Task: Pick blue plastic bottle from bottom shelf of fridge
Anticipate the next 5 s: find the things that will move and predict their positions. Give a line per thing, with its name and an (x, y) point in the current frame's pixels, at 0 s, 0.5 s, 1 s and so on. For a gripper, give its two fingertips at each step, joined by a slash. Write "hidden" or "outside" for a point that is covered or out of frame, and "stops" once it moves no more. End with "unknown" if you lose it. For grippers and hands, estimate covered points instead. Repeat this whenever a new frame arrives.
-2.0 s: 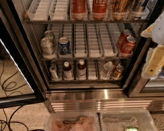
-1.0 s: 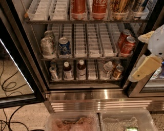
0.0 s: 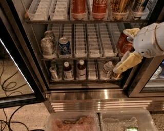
robot gripper: (123, 31)/(114, 71) (118, 37)/(109, 77) (107, 54)/(99, 92) (103, 60)/(94, 97) (98, 67)/(89, 102) (93, 73)/(84, 106) (88, 77)/(79, 107) (88, 79)/(76, 107) (90, 79)/(74, 104) (90, 79)/(73, 104) (89, 78)/(73, 102)

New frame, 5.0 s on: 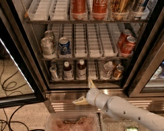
robot gripper: (89, 78)/(73, 102) (89, 73)/(72, 96) (88, 68)/(72, 90) (87, 67)/(71, 89) (87, 67)/(71, 89) (88, 64)/(72, 84) (90, 61)/(74, 81) (90, 62)/(73, 81) (90, 61)/(73, 79) (90, 60)/(73, 77) (88, 60)/(73, 75)

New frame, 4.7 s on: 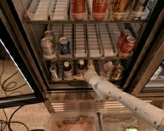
dark drink bottle with white cap: (81, 70) (81, 70) (81, 70) (80, 70) (79, 70) (79, 68) (80, 71) (82, 77) (83, 85) (82, 86) (77, 96)
robot gripper: (90, 60)/(73, 77) (87, 61)/(74, 74) (85, 61)/(74, 73) (83, 62)/(74, 73) (82, 63)/(73, 72) (82, 61)/(73, 71) (82, 63)/(74, 75) (82, 69)/(76, 82) (83, 78)/(77, 91) (82, 78)/(76, 92) (78, 87)/(71, 103)

